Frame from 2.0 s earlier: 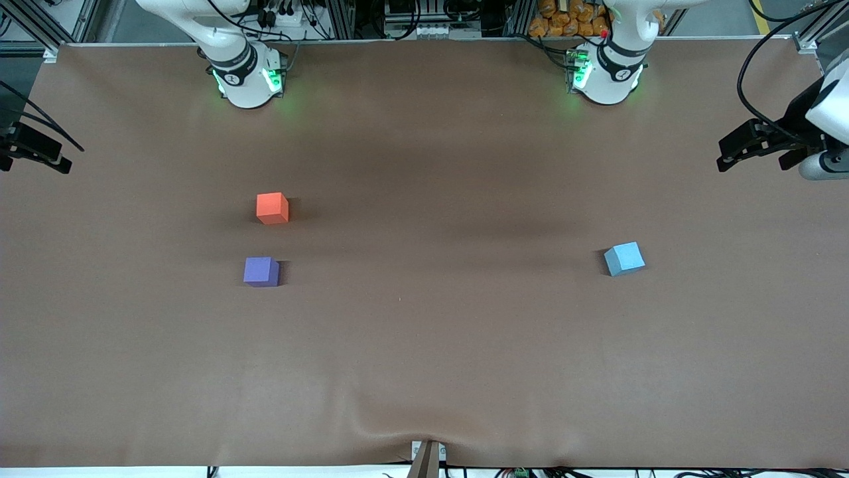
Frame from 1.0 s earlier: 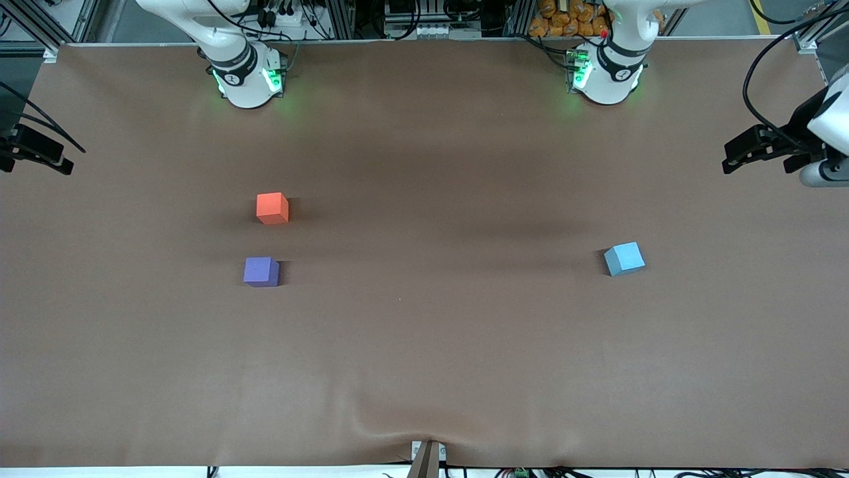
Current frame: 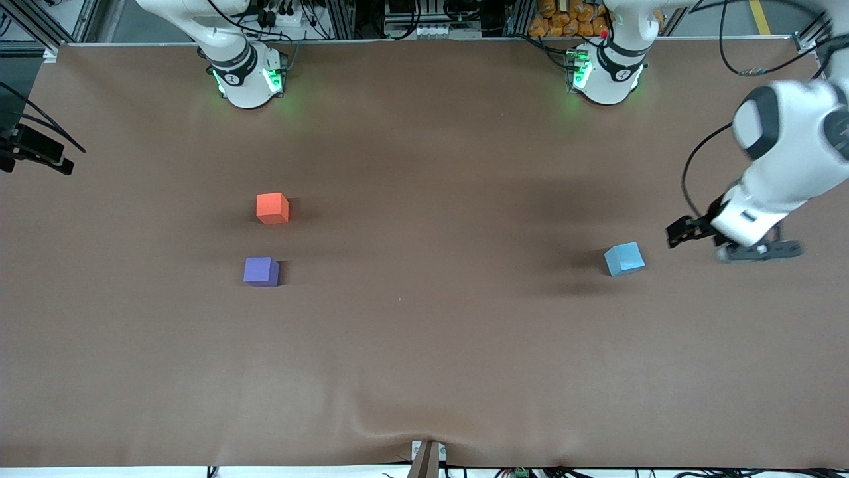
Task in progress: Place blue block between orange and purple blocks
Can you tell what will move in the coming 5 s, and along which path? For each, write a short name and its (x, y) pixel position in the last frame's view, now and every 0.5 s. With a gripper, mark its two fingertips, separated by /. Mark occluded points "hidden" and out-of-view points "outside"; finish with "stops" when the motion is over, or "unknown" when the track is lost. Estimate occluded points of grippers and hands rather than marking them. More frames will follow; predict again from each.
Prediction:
light blue block: (625, 259) (625, 259) (625, 259) (625, 259) (573, 261) hidden hidden (411, 243) stops
robot's left gripper: (672, 246)/(714, 243) (625, 264)/(660, 263) (612, 262)/(645, 261) (614, 260)/(640, 259) (568, 259)/(589, 263) (440, 234)/(459, 241) (396, 240)/(422, 246) (464, 253)/(506, 255) (656, 248)/(707, 243) (704, 192)/(758, 185) (700, 172)/(755, 168)
robot's right gripper: (15, 167)/(70, 170) (15, 167)/(70, 170) (16, 168)/(71, 170) (17, 169)/(72, 171) (18, 169)/(73, 171) (34, 170)/(89, 172) (106, 190)/(159, 186) (201, 205)/(252, 197) (286, 216)/(331, 215) (361, 224)/(400, 230) (391, 231)/(425, 241)

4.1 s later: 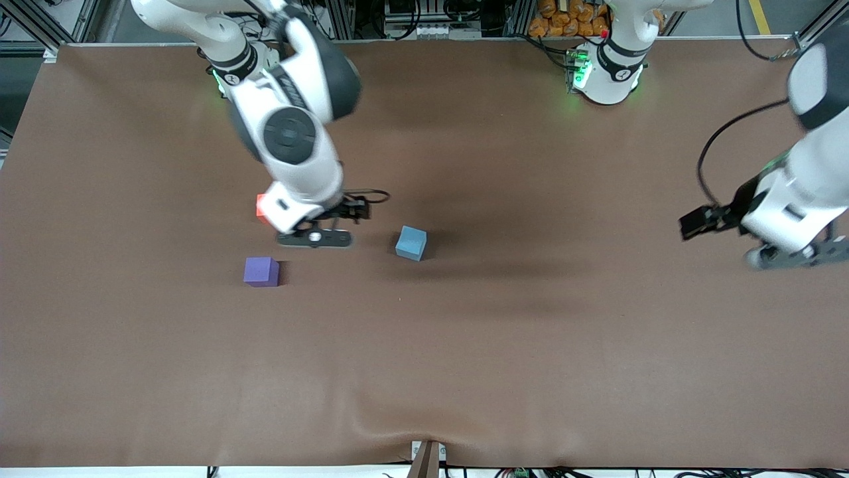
light blue block: (411, 243) (411, 243) (411, 243) (411, 243) (368, 238) (325, 233) (281, 228) (263, 223) (264, 231) (267, 237) (269, 239)
robot's left gripper: (685, 236)/(738, 231) (704, 180)/(758, 174) (699, 171)/(753, 168) (701, 172)/(755, 168) (707, 169)/(763, 166) (704, 155)/(759, 154) (686, 161)/(740, 161) (692, 167)/(747, 166) stops
robot's right gripper: (310, 218)/(354, 219) (378, 226)/(414, 235) (392, 234)/(425, 243) (398, 237)/(427, 245) (399, 253)/(418, 258) (322, 253)/(343, 259) (268, 225)/(289, 226) (249, 220)/(269, 219) (250, 229)/(269, 228) (255, 235)/(274, 234) (246, 237)/(279, 235)

